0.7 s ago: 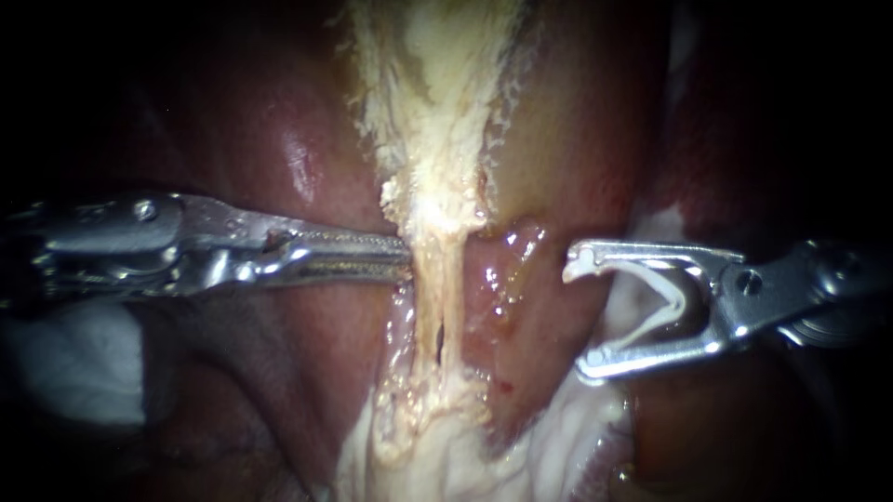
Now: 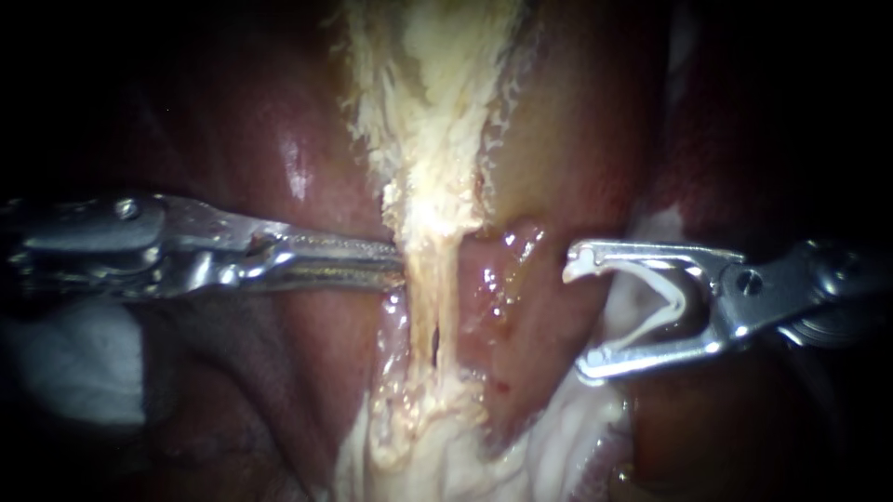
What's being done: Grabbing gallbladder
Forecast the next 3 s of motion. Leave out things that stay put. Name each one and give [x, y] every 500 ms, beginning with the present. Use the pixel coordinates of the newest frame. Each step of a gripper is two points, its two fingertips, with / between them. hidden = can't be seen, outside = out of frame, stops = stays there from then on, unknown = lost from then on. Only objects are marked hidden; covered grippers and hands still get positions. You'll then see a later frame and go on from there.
pale yellow gallbladder: [434, 102] [435, 102] [437, 102] [438, 102] [442, 101] [446, 100] [457, 98]
left gripper: [410, 255]/[409, 279] [383, 262]/[387, 309] [365, 258]/[375, 324] [384, 211]/[400, 275] [403, 188]/[423, 254] [423, 166]/[445, 234] [441, 165]/[451, 192]

